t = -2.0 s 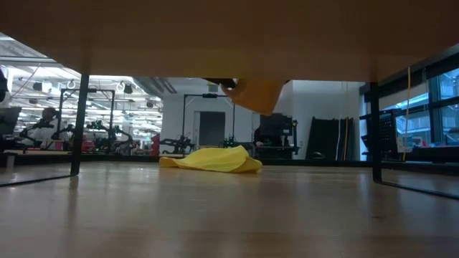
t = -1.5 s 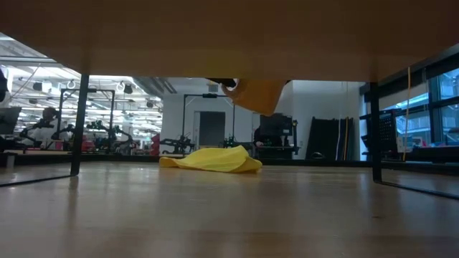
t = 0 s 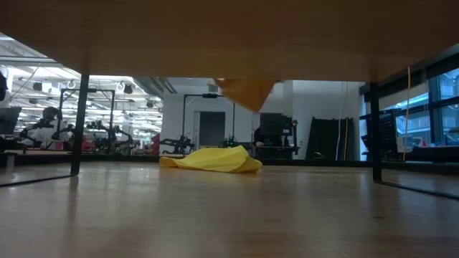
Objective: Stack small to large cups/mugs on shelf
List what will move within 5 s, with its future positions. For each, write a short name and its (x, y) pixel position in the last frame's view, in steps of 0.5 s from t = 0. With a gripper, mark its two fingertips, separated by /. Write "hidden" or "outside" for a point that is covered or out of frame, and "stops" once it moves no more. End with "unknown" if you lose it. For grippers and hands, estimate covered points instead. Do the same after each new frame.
orange mug: (245, 82) (240, 81) (224, 104) (225, 102) hidden hidden hidden hidden hidden hidden hidden
black robot gripper: (223, 77)/(230, 70) (219, 75)/(226, 69) (217, 82)/(214, 74) (215, 80)/(213, 72) outside outside outside outside outside outside outside

